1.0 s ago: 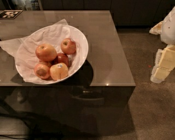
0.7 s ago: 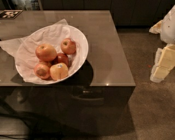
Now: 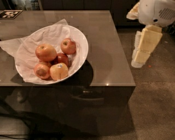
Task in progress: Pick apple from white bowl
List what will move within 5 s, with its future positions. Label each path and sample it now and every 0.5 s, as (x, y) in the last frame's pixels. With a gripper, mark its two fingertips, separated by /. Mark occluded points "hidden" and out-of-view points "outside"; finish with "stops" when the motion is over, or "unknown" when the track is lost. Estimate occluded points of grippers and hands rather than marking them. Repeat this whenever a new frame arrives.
robot gripper: (136, 66)/(127, 17) (119, 58)/(111, 10) (110, 54)/(102, 9) (91, 51)/(83, 10) (82, 51)/(74, 11) (76, 53)/(67, 13) (67, 55)/(56, 16) (59, 58)/(48, 19) (55, 60)/(45, 23) (52, 65)/(45, 30) (52, 64)/(44, 30)

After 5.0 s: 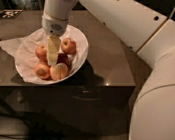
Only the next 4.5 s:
large red-yellow apple: (46, 52) (46, 52) (46, 52) (46, 52) (46, 52) (46, 52) (46, 52) (46, 52) (47, 50) (47, 41)
robot gripper: (52, 64)/(44, 30) (51, 64)/(43, 30) (50, 64)/(43, 30) (49, 64)/(42, 31) (48, 64)/(42, 34) (47, 65)/(42, 37) (46, 64)/(43, 41) (45, 62)/(44, 46) (46, 60)/(45, 45) (46, 51)/(45, 36)

